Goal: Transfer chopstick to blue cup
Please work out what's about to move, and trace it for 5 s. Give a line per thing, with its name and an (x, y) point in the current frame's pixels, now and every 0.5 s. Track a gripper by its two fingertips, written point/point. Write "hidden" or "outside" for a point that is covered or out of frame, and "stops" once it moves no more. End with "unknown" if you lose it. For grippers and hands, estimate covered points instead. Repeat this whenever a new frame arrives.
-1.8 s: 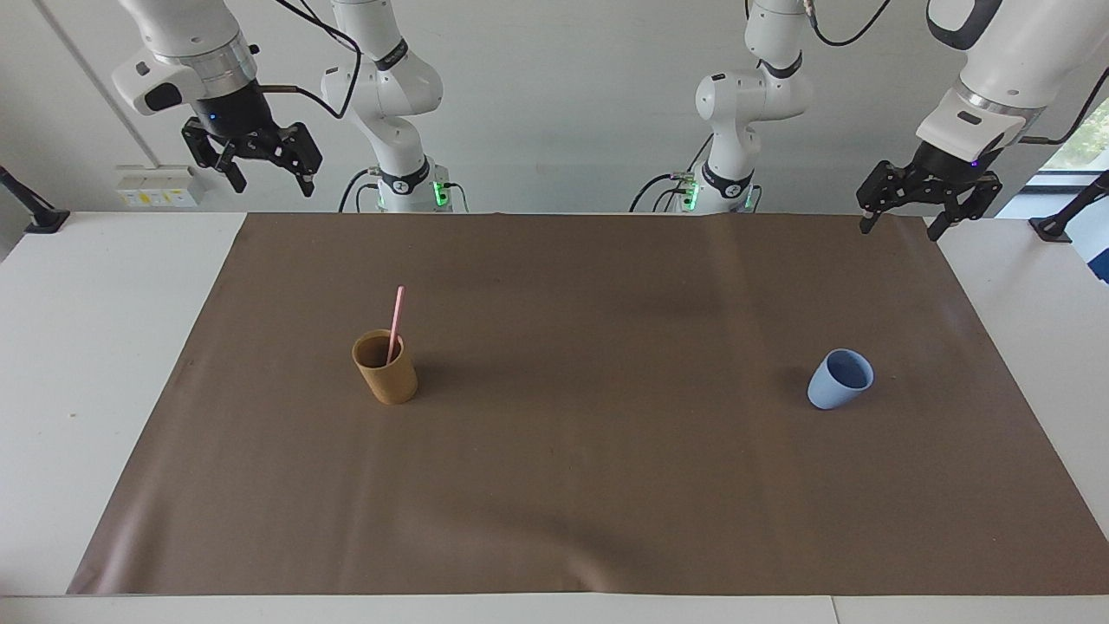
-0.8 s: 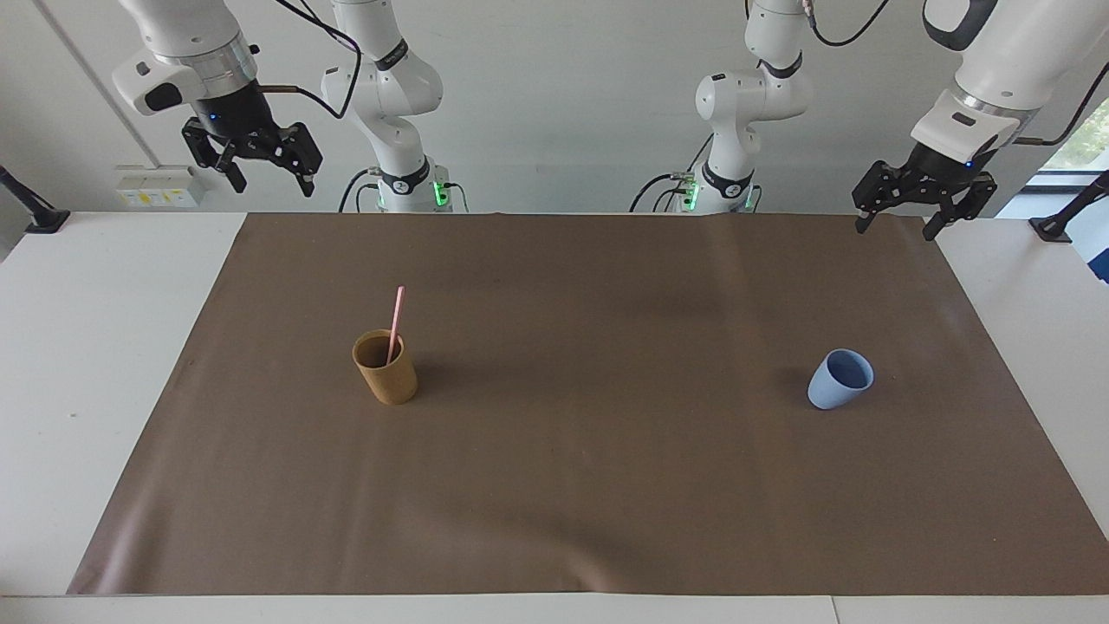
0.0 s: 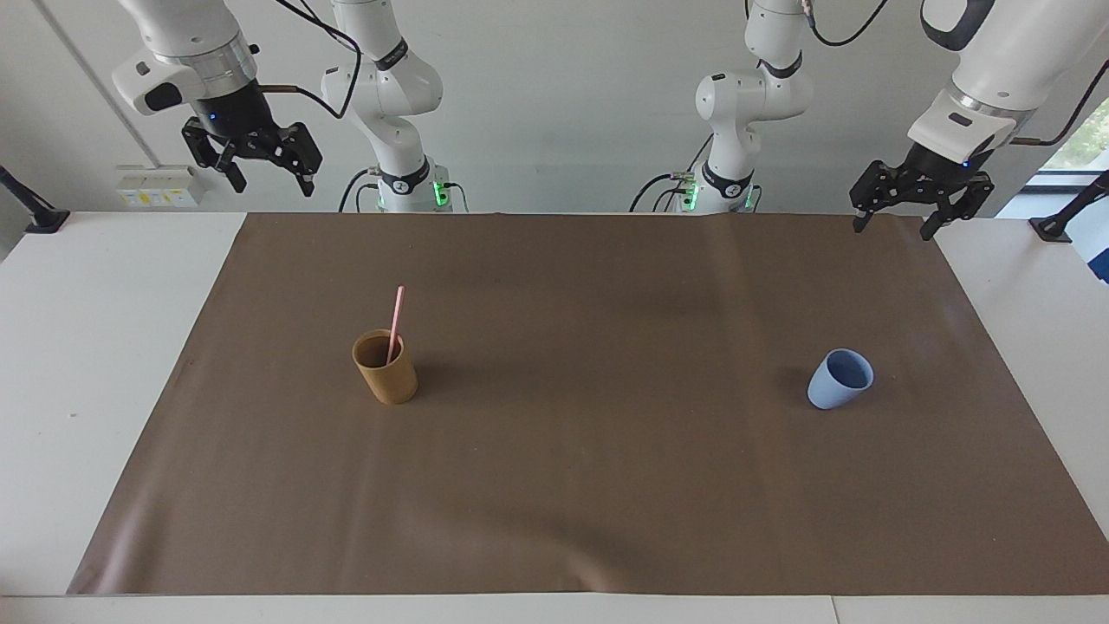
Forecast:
blue cup: (840, 380) (840, 380) (840, 380) (840, 380) (840, 380) (840, 380) (841, 380) (834, 377) (730, 369) (627, 346) (594, 337)
robot's left gripper: (863, 228)/(926, 234) (861, 228)/(925, 234) (858, 228)/(921, 235) (845, 269)/(905, 275) (859, 336)/(914, 338) (857, 383)/(907, 383) (848, 388)/(876, 388) (859, 385)/(862, 385) (743, 377)/(746, 377) (631, 348)/(633, 348) (600, 340)/(611, 340)

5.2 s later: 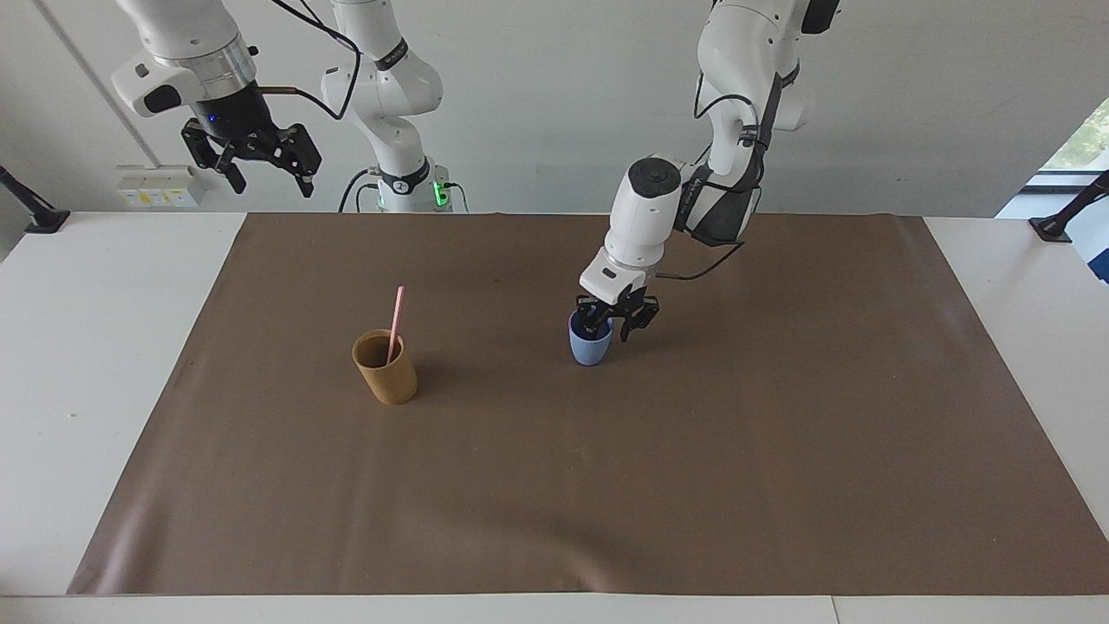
pink chopstick: (393, 336) (393, 336) (393, 336) (393, 336) (393, 336) (393, 336) (393, 336) (393, 337) (390, 333) (413, 306) (479, 269)
robot's left gripper: (594, 340)/(619, 340) (670, 304)/(722, 307) (804, 261)/(865, 266) (858, 239)/(921, 244) (848, 234)/(910, 239) (844, 228)/(905, 233) stops
robot's right gripper: (244, 189)/(307, 192) (265, 197)/(324, 203) (318, 240)/(364, 253) (347, 292)/(383, 310) (366, 286)/(397, 305) (383, 288)/(413, 306) (393, 288)/(419, 304) (409, 296)/(412, 297) (403, 285)/(406, 286) (401, 237)/(404, 239) (465, 190)/(468, 192)

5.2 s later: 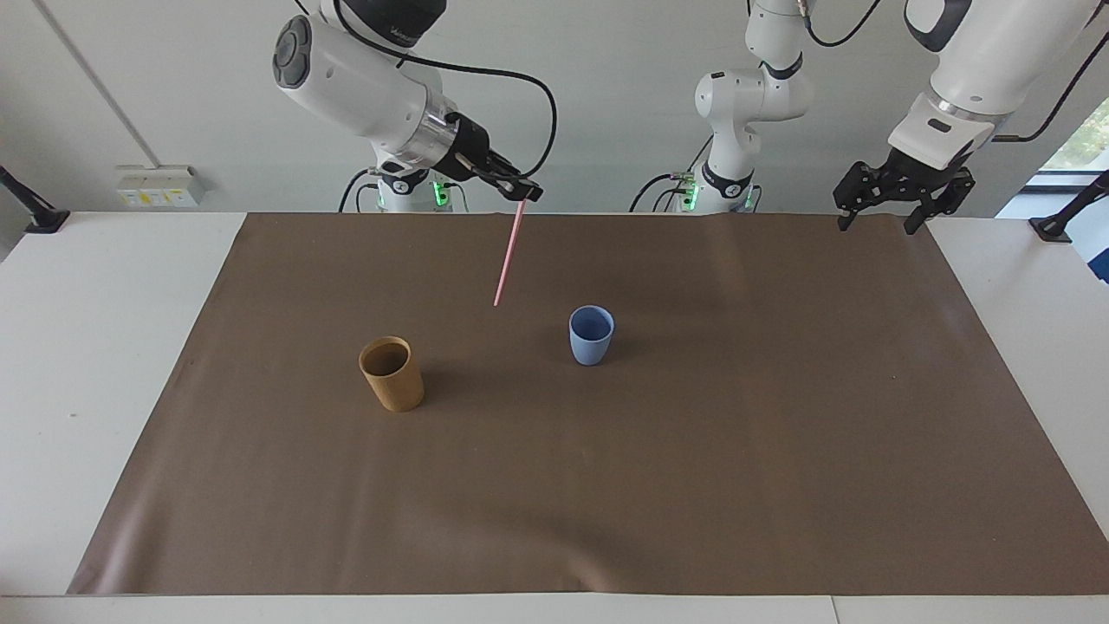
pink chopstick: (509, 251) (585, 260) (607, 269) (600, 291) (606, 302) (612, 312) stops
robot's right gripper: (532, 192)/(534, 194) (616, 204)/(619, 207) (642, 217)/(644, 220) (635, 243)/(637, 246) (626, 249)/(636, 266) (596, 228)/(622, 259) (502, 219)/(544, 236) (389, 232)/(446, 239) (288, 221)/(348, 229) (253, 201)/(312, 208) (242, 196)/(305, 201)

